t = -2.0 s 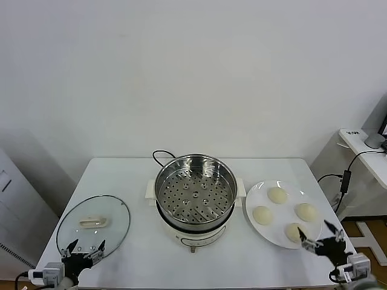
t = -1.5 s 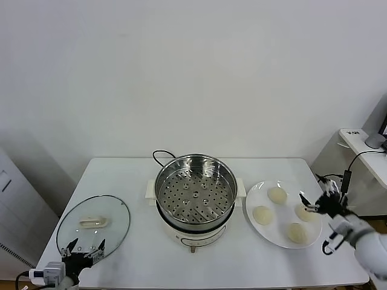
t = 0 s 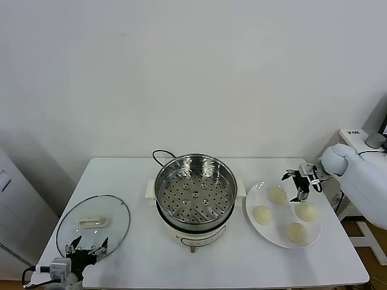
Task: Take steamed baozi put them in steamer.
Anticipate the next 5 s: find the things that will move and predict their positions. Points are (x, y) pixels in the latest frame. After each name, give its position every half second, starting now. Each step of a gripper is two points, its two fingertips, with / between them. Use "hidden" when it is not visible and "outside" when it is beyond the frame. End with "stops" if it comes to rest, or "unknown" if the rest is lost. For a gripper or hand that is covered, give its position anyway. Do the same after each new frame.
white baozi: (277, 195) (277, 195) (277, 195) (276, 184) (247, 159) (206, 149) (196, 163) (195, 173) (195, 176) stops
robot's right gripper: (283, 182)/(290, 202) (277, 186)/(284, 204) (277, 191)/(281, 201) (277, 177)/(281, 187) (237, 144)/(244, 154) (193, 149)/(204, 155) (193, 165)/(204, 168) (190, 175)/(202, 177) (186, 176)/(207, 178) (205, 162)/(227, 169) (249, 160)/(269, 176)

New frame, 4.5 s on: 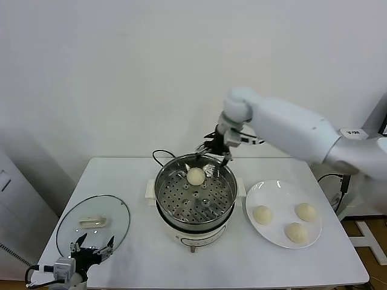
white baozi: (262, 214) (262, 214) (262, 214) (262, 214) (262, 214) (262, 214) (265, 212) (255, 186) (238, 163) (201, 167) (180, 180)
robot's right gripper: (205, 162)/(227, 169) (249, 160)/(269, 176) (266, 177)/(279, 197) (263, 193)/(273, 213) (262, 204)/(271, 223) (261, 210)/(267, 222) (267, 206)/(272, 216) (269, 177)/(273, 188) (235, 158)/(237, 169) (199, 165)/(200, 176) (180, 179)/(180, 190)

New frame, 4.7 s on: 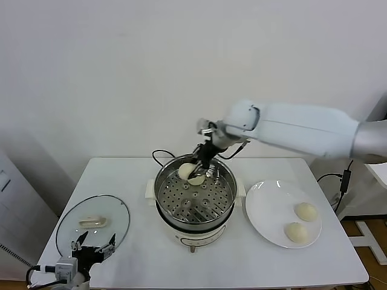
white baozi: (187, 172) (175, 186) (174, 190) stops
white baozi: (296, 232) (296, 232) (296, 232) (296, 232) (296, 232) (296, 232) (296, 232) (296, 232) (286, 212) (274, 187) (245, 170)
robot's right gripper: (189, 170)/(189, 181) (179, 183)/(179, 194) (178, 183)/(178, 202) (206, 166)/(208, 188) (270, 171)/(278, 193) (291, 193)/(302, 215) (294, 212)/(306, 233) (294, 221)/(305, 241) (295, 227)/(301, 239) (286, 199)/(292, 211) (238, 156)/(247, 167)

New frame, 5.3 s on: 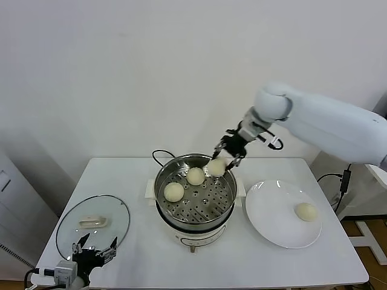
white baozi: (217, 167) (202, 198) (199, 205) (198, 210) stops
white baozi: (306, 211) (306, 211) (306, 211) (306, 211) (306, 211) (306, 211) (306, 211) (306, 211) (306, 211) (304, 207) (299, 195)
robot's right gripper: (213, 164)/(224, 173) (195, 197)/(210, 201) (193, 212)/(207, 212) (187, 210)/(210, 208) (212, 161)/(235, 170) (270, 155)/(286, 172) (293, 172)/(307, 192) (300, 191)/(313, 210) (301, 201)/(314, 220) (306, 208)/(313, 218) (308, 203)/(313, 212)

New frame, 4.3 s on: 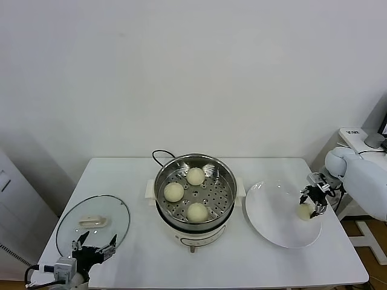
white baozi: (306, 211) (301, 199) (295, 187) (263, 170) (233, 168) (221, 178) (218, 185) (215, 191) stops
robot's left gripper: (89, 234)/(115, 236) (89, 233)/(115, 235) (90, 232)/(116, 234) (91, 230)/(117, 233) (91, 231)/(117, 234) (91, 231)/(117, 234) (90, 232)/(116, 235) (90, 233)/(116, 235) (89, 229)/(115, 231) (84, 224)/(110, 225) (77, 225)/(104, 228)
robot's right gripper: (304, 205)/(312, 218) (309, 208)/(315, 217) (295, 183)/(300, 192) (264, 162)/(267, 172) (234, 161)/(235, 172) (223, 174)/(223, 185) (219, 185)/(219, 195) (217, 179)/(216, 199) (222, 149)/(216, 168) (246, 128)/(232, 142) (273, 140)/(255, 146)

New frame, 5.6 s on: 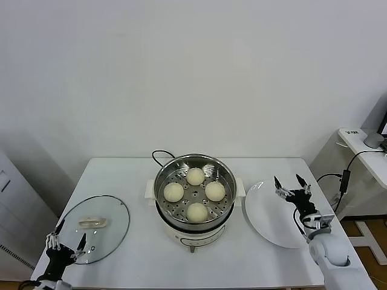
glass lid with white handle: (93, 229) (93, 229) (91, 225) (88, 220) (86, 214) (106, 203) (127, 191) (147, 179) (167, 181) (185, 184) (192, 188)
robot's left gripper: (63, 222)/(85, 234) (76, 217)/(87, 231) (86, 208)/(91, 222) (90, 204)/(94, 215) (88, 198)/(89, 201) (87, 168)/(88, 169) (118, 154)/(118, 156) (146, 158)/(147, 159) (167, 157)/(167, 158) (184, 160)/(185, 161) (193, 165)/(193, 166)
robot's right gripper: (298, 175)/(278, 176) (304, 189)/(283, 189) (306, 196)/(285, 195) (309, 197)/(287, 196) (308, 196)/(287, 196) (308, 193)/(286, 193) (306, 190)/(284, 190) (302, 189)/(281, 190) (302, 191)/(281, 191) (301, 193)/(281, 193) (301, 194)/(280, 195)

